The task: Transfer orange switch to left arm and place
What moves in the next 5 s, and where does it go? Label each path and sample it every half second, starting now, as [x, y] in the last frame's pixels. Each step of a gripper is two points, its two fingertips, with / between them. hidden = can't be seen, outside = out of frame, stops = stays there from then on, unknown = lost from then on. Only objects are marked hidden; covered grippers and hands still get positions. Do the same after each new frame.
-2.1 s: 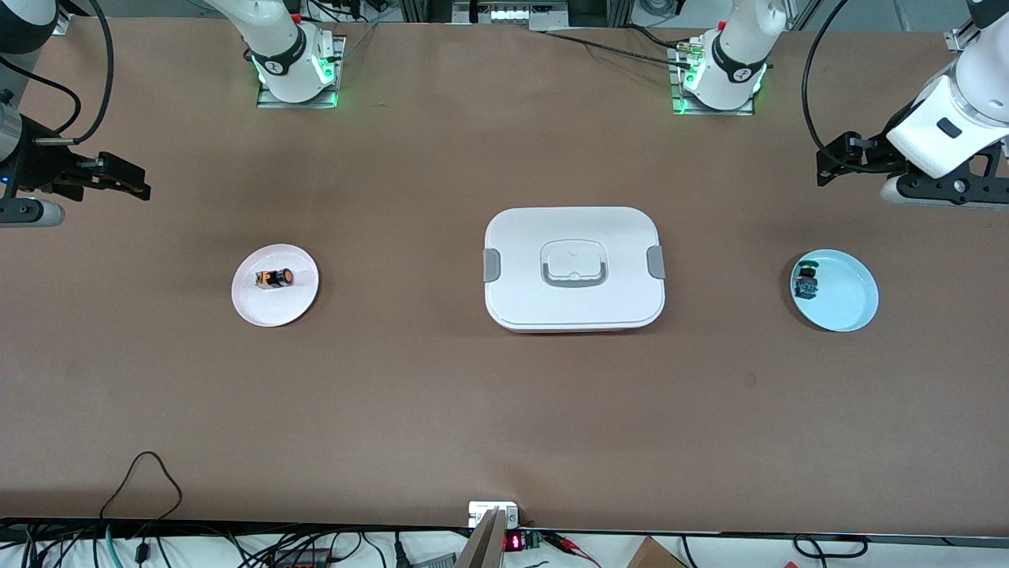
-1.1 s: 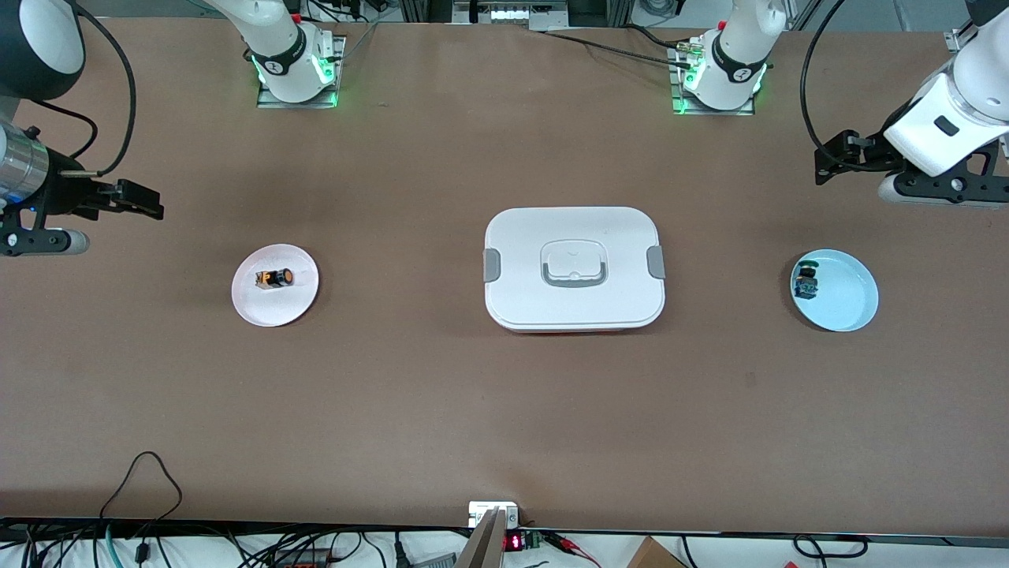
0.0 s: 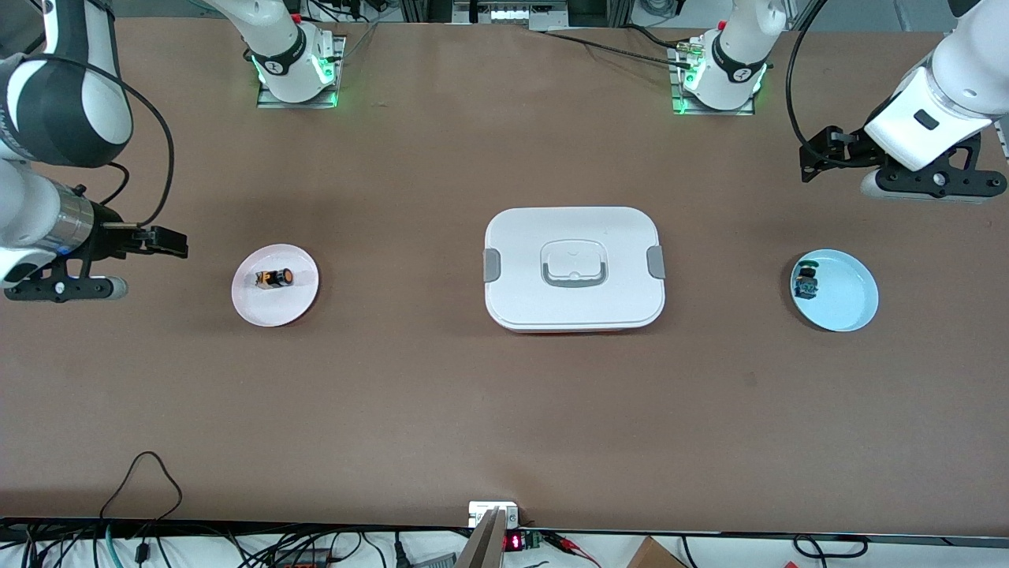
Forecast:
robot's right gripper: [127, 253]/[183, 253] [147, 274]/[200, 273] [175, 279]/[224, 277] [197, 277]/[244, 275] [227, 275]/[270, 272] [238, 276]/[279, 274] [247, 274]/[287, 273] [247, 278]/[286, 274] [246, 278]/[285, 275] [251, 278]/[289, 276] [257, 279]/[293, 276]

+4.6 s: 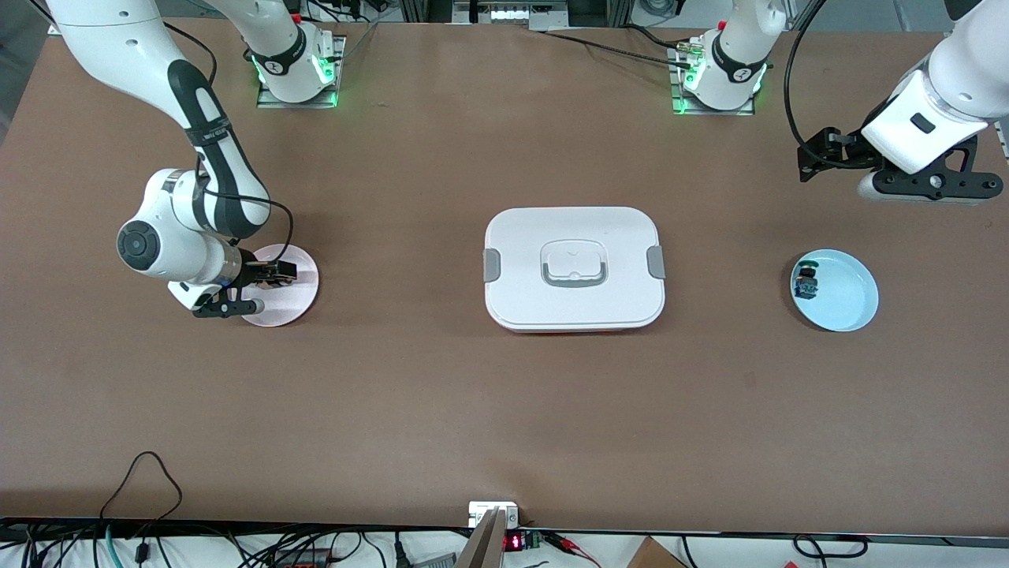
orange and black switch: [274, 278] [274, 278] [274, 278] [272, 278] [264, 279] [274, 274] [303, 264] [344, 244] [369, 234] [412, 213] [434, 212]
robot's right gripper: [254, 278]/[292, 276] [256, 280]/[293, 277] [263, 280]/[291, 277] [263, 282]/[290, 278] [251, 286]/[280, 280] [248, 290]/[280, 276] [295, 279]/[324, 250] [340, 265]/[358, 226] [370, 258]/[377, 213] [418, 236]/[418, 189] [442, 235]/[440, 186]

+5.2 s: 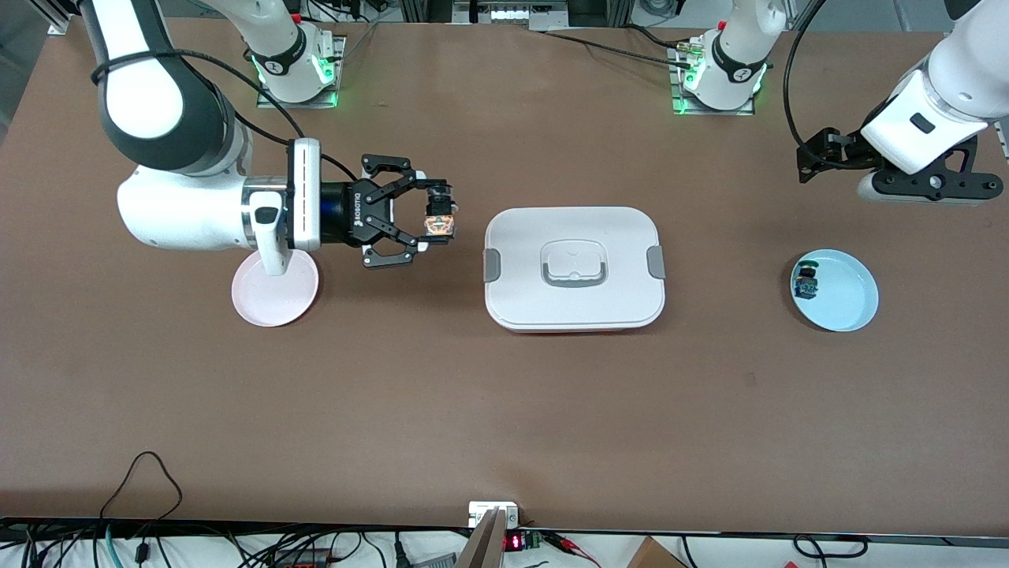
orange and black switch: [440, 213] [478, 213] [529, 193] [549, 186] [559, 181] [564, 178] [566, 177] [567, 177] [569, 179] [598, 185] [674, 203]
robot's left gripper: [803, 177]/[868, 180] [804, 178]/[869, 181] [773, 175]/[831, 182] [697, 148]/[728, 165] [621, 202]/[624, 216] [581, 179]/[583, 194] [556, 167]/[558, 175] [557, 167]/[558, 173] [557, 167]/[558, 174] [580, 177]/[584, 185] [661, 192]/[672, 202]
robot's right gripper: [449, 237]/[447, 188] [486, 237]/[485, 188] [538, 215]/[537, 166] [560, 208]/[560, 160] [567, 206]/[568, 158] [573, 200]/[574, 152] [574, 200]/[574, 153] [575, 199]/[575, 152] [568, 211]/[570, 147] [540, 235]/[546, 170] [478, 262]/[487, 196]

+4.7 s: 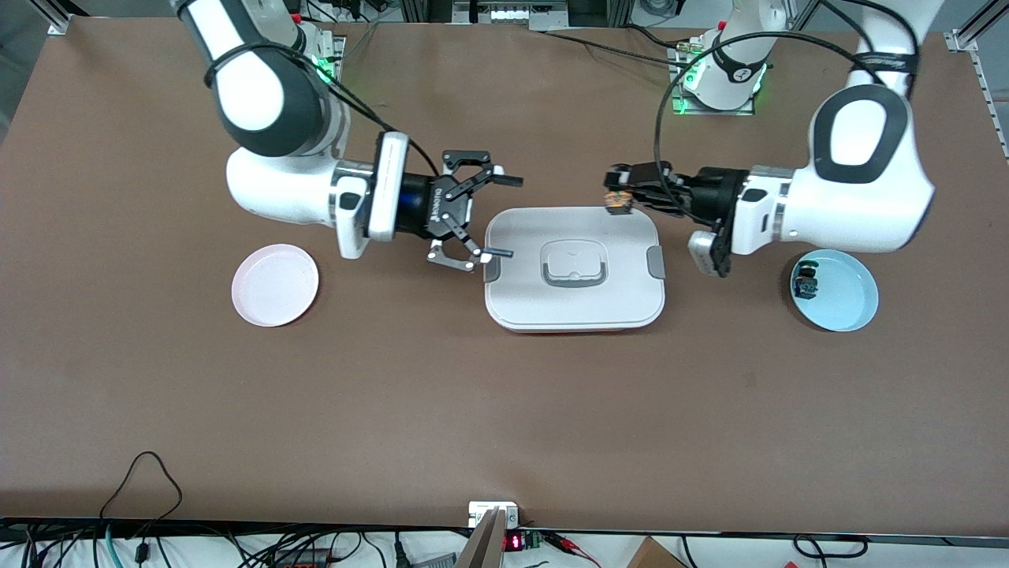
orange and black switch: [618, 189] [714, 214] [811, 238] [836, 257] [842, 275] [841, 284] [840, 290] stops
robot's left gripper: [610, 181]/[617, 189] [697, 204]/[709, 215] [814, 228]/[826, 242] [859, 253]/[868, 269] [863, 274]/[867, 290] [852, 280]/[854, 295] [842, 285]/[845, 299] [841, 285]/[845, 304] [866, 269]/[875, 310] [891, 234]/[914, 279] [842, 203]/[887, 234]
robot's right gripper: [512, 251]/[521, 185] [440, 268]/[447, 203] [391, 278]/[396, 216] [371, 266]/[385, 216] [312, 256]/[343, 227] [231, 257]/[277, 235] [180, 253]/[234, 244] [124, 234]/[182, 232] [100, 230]/[159, 231] [115, 243]/[171, 243] [84, 203]/[146, 203]

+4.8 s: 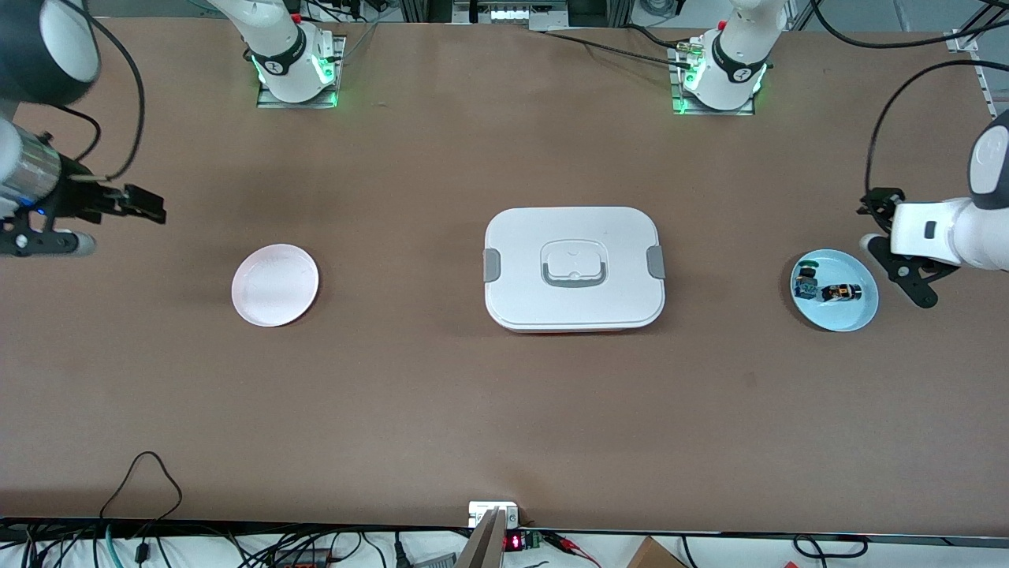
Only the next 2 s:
robot's left gripper: [862, 210]/[898, 248] [830, 200]/[883, 219] [821, 222]/[881, 224] [832, 217]/[893, 215] [833, 213]/[897, 215]
robot's right gripper: [102, 218]/[161, 218] [83, 204]/[145, 203] [93, 205]/[154, 204] [103, 207]/[165, 203] [101, 206]/[163, 202]

